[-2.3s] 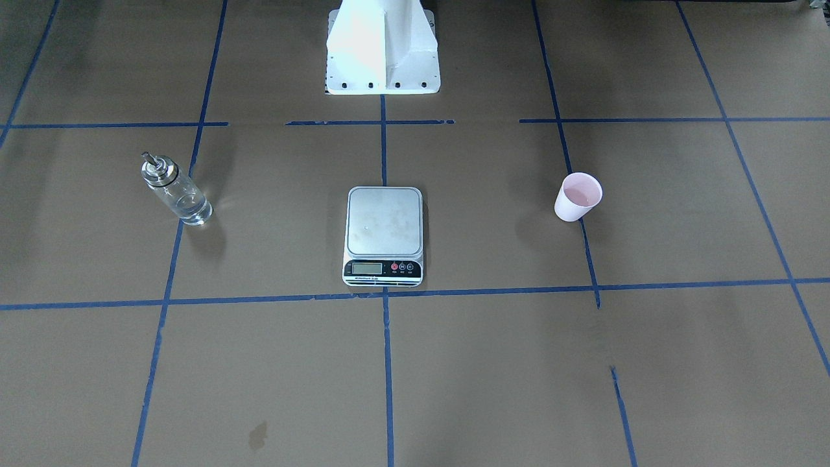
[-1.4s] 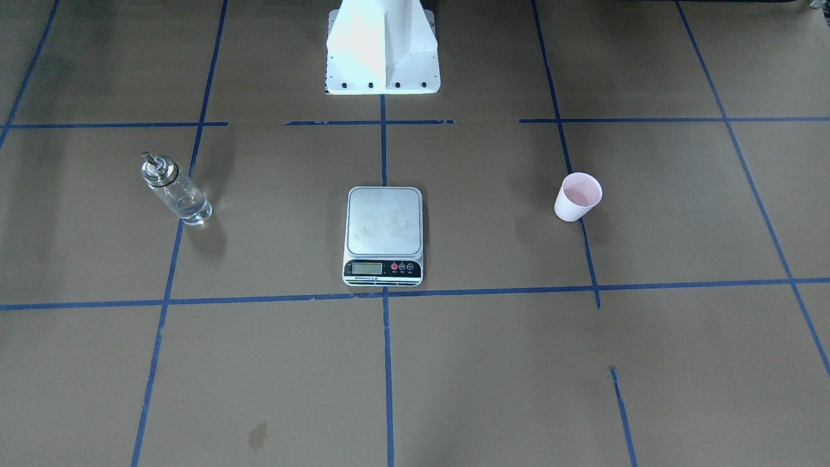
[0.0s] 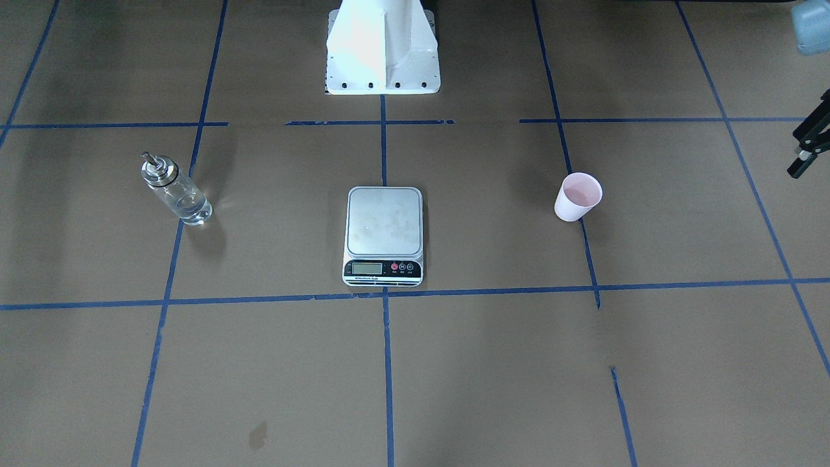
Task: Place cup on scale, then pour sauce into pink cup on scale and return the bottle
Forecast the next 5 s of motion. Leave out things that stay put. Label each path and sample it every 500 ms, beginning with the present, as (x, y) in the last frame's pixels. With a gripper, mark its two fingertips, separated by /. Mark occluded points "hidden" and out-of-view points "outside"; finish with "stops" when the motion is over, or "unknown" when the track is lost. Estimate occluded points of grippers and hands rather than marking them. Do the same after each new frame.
pink cup: (577, 197) (577, 197) (577, 195) (576, 193) (576, 191) (545, 189) (508, 188) (470, 193) (428, 208) (386, 224) (382, 219)
robot's left gripper: outside/(776, 183) (698, 196)/(660, 195) (627, 188)/(602, 189) (611, 187)/(590, 187) (601, 190)/(598, 190) (589, 189)/(588, 189) (553, 178)/(552, 178) (481, 201)/(480, 201) (410, 242)/(409, 242) (399, 232)/(398, 232) (407, 220)/(406, 220)

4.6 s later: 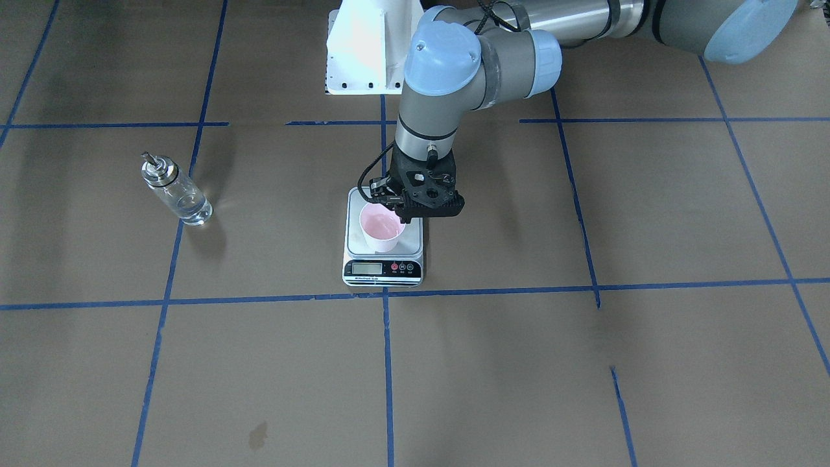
pink cup: (381, 226) (382, 218) (383, 211) stops
robot's left gripper: (400, 229)/(399, 229) (405, 219)/(404, 219) (401, 214)/(400, 214) (401, 211)/(396, 211) (418, 199)/(394, 197) (543, 160)/(485, 148) (811, 181)/(731, 168) outside outside stops
robot's right gripper: outside outside outside outside outside outside (38, 146)/outside (154, 109)/(105, 117) (188, 105)/(139, 108) (188, 123)/(142, 122) (184, 147)/(141, 144)

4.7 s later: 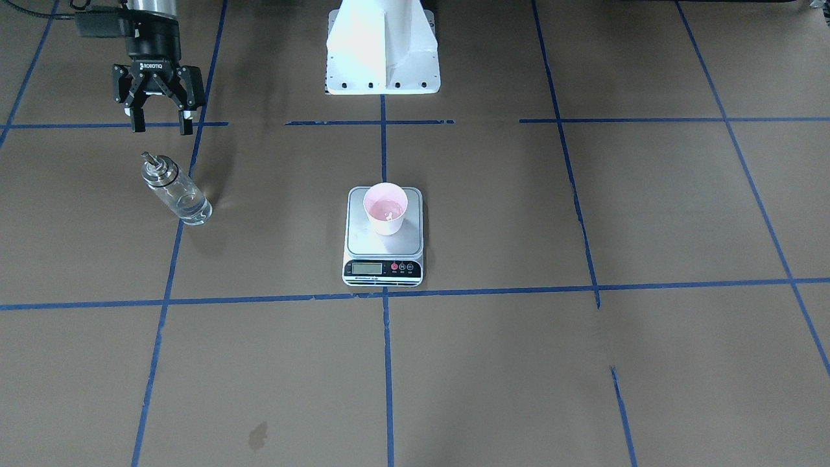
clear glass bottle with metal spout: (178, 191) (178, 191) (178, 191) (178, 191) (178, 191) (178, 191) (178, 191) (176, 191) (174, 191) (176, 188) (198, 174)
robot's right gripper: (187, 133)/(142, 131) (186, 155)/(143, 151) (188, 168)/(144, 163) (199, 177)/(153, 168) (198, 182)/(152, 173) (205, 189)/(160, 179) (205, 194)/(160, 184) (197, 200)/(152, 189) (193, 203)/(148, 191) (184, 206)/(152, 197) (184, 198)/(148, 190)

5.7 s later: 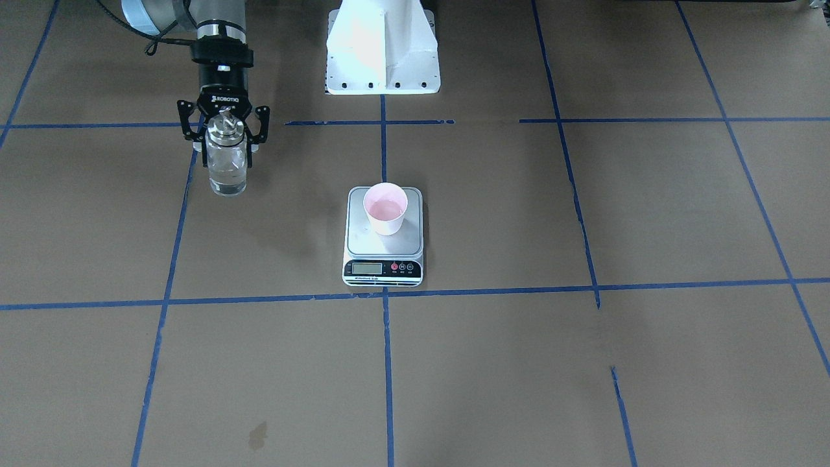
clear glass bottle with metal spout: (227, 154) (243, 156) (259, 158) (276, 160) (279, 174) (281, 190) (284, 205) (291, 210) stops
robot's right gripper: (247, 167)/(208, 166) (296, 148)/(261, 148) (311, 146)/(277, 148) (300, 169)/(265, 172) (279, 199)/(249, 194) (280, 207)/(258, 198) (295, 216)/(278, 208) (303, 222)/(291, 213) (299, 232)/(291, 221) (296, 232)/(291, 218) (296, 229)/(295, 213)

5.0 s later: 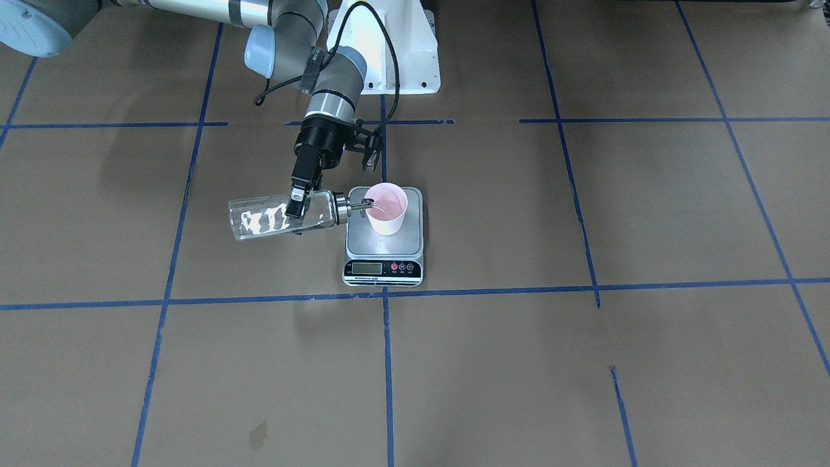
clear glass bottle with metal spout: (293, 214) (295, 212) (296, 210) (297, 208) (298, 207) (299, 207) (310, 199) (322, 190) (329, 180) (294, 172) (224, 176)
robot's right gripper: (296, 229)/(294, 213) (299, 226)/(298, 210) (300, 224)/(299, 207) (300, 224)/(299, 207) (299, 224)/(297, 207) (307, 219)/(299, 202) (324, 209)/(307, 196) (344, 200)/(316, 196) (348, 184)/(314, 186) (321, 179)/(284, 184) (247, 184)/(209, 190)

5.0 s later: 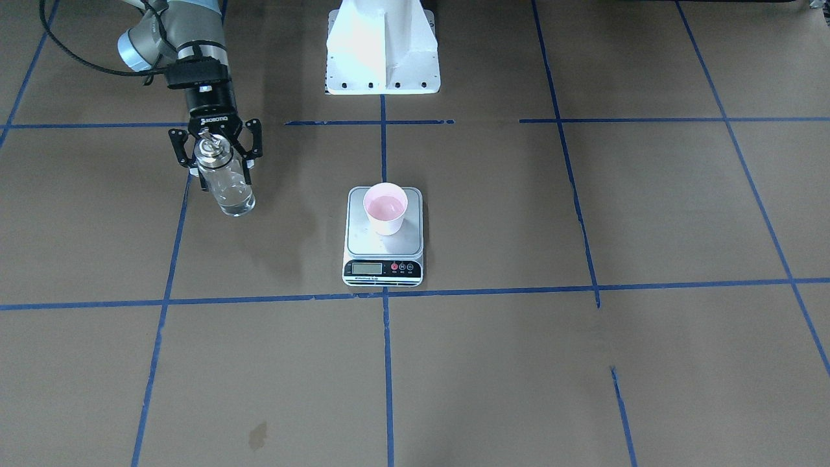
clear glass bottle with metal spout: (224, 175) (210, 183) (196, 190) (192, 191) (189, 193) (187, 194) stops
robot's right gripper: (250, 183)/(211, 189) (223, 193)/(187, 201) (216, 195)/(180, 203) (214, 196)/(178, 204) (210, 198)/(174, 206) (206, 201)/(170, 208) (204, 201)/(168, 208) (203, 202)/(167, 209) (204, 201)/(166, 209) (210, 196)/(159, 206) (206, 194)/(155, 204)

